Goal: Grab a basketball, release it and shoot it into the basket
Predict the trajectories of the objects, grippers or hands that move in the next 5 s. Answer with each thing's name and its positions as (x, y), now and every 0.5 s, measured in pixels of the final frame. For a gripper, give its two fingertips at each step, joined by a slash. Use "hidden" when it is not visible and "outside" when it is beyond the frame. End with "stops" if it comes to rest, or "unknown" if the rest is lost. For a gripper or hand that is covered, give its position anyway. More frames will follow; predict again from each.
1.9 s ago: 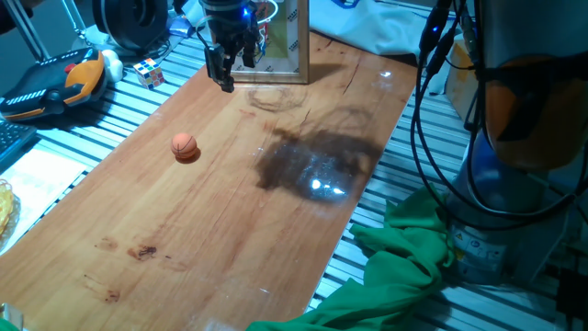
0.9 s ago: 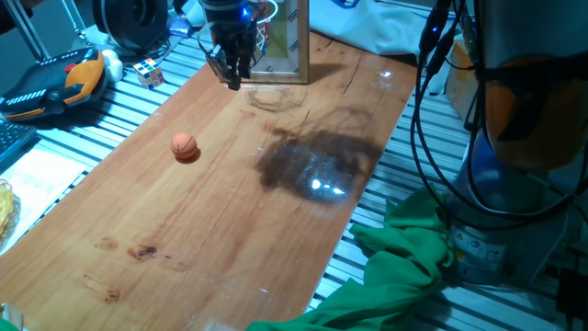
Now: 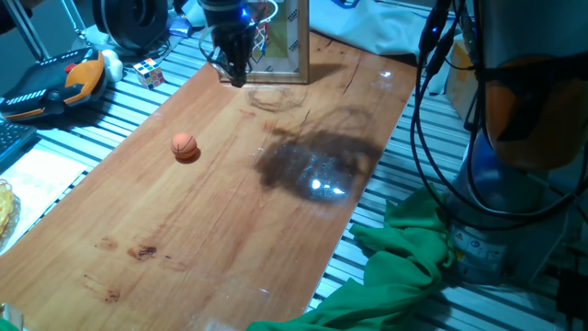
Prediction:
black two-finger gripper: (238, 85)/(242, 81) (236, 86)/(240, 82) (231, 91)/(234, 86) (224, 100)/(228, 95) stops

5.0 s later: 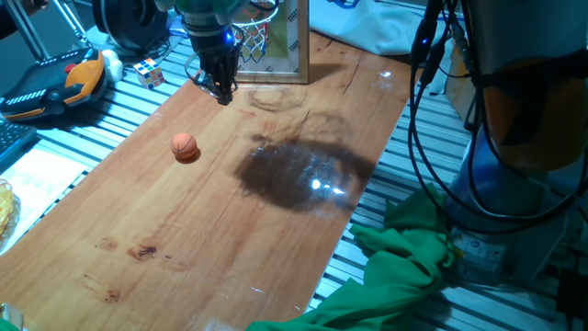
black two-finger gripper: (224, 104)/(228, 98) (224, 104)/(227, 100) (222, 106)/(226, 101) (218, 111)/(221, 107) (213, 118)/(217, 114) (208, 126)/(212, 121) (205, 131)/(209, 127) (202, 134)/(206, 130) stops

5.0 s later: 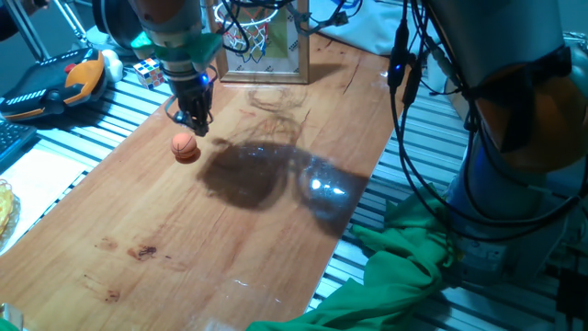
small orange basketball: (184, 145) (184, 145) (184, 145) (184, 145) (184, 145) (184, 145) (184, 145) (183, 146) (185, 139) (187, 126) (190, 114)
black two-finger gripper: (200, 135)/(204, 131) (191, 144)/(201, 129) (180, 148)/(199, 123) (175, 151)/(195, 124) (174, 154)/(192, 128) (173, 157)/(191, 131) (173, 160)/(192, 134) (175, 160)/(191, 136) (177, 151)/(192, 129) (178, 137)/(195, 115) (180, 123)/(198, 102)

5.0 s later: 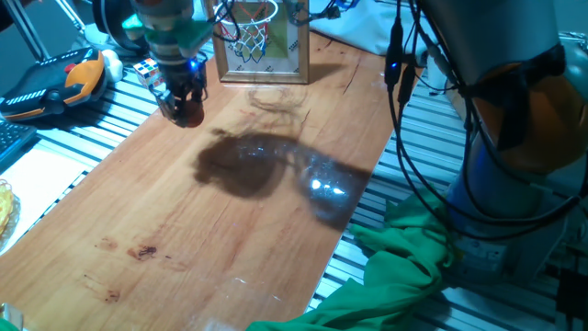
small orange basketball: (190, 114) (195, 106) (197, 102) (198, 102) (201, 90) (206, 75) (210, 60) (214, 55) (217, 52) (217, 52) (216, 47)
black two-finger gripper: (180, 123)/(198, 102) (184, 116)/(203, 93) (185, 112)/(206, 90) (185, 111)/(207, 91) (189, 99)/(212, 79) (194, 83)/(217, 63) (199, 68)/(221, 48) (203, 63)/(225, 43) (205, 61)/(227, 40) (205, 61)/(228, 40) (204, 54)/(228, 36)

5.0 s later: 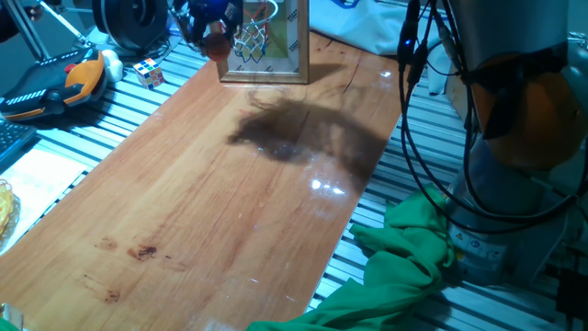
small orange basketball: (216, 47) (220, 31) (230, 9) (236, 2) (241, 0) (243, 0) (245, 0) (245, 1) (252, 18) (270, 61) (270, 123)
black two-finger gripper: (204, 54)/(228, 36) (208, 39)/(232, 20) (217, 15)/(242, 3) outside outside outside outside outside outside outside outside

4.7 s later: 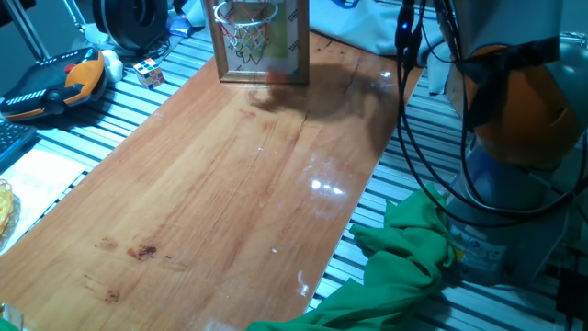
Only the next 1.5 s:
small orange basketball: (277, 78) (265, 153) (254, 227) (243, 302)

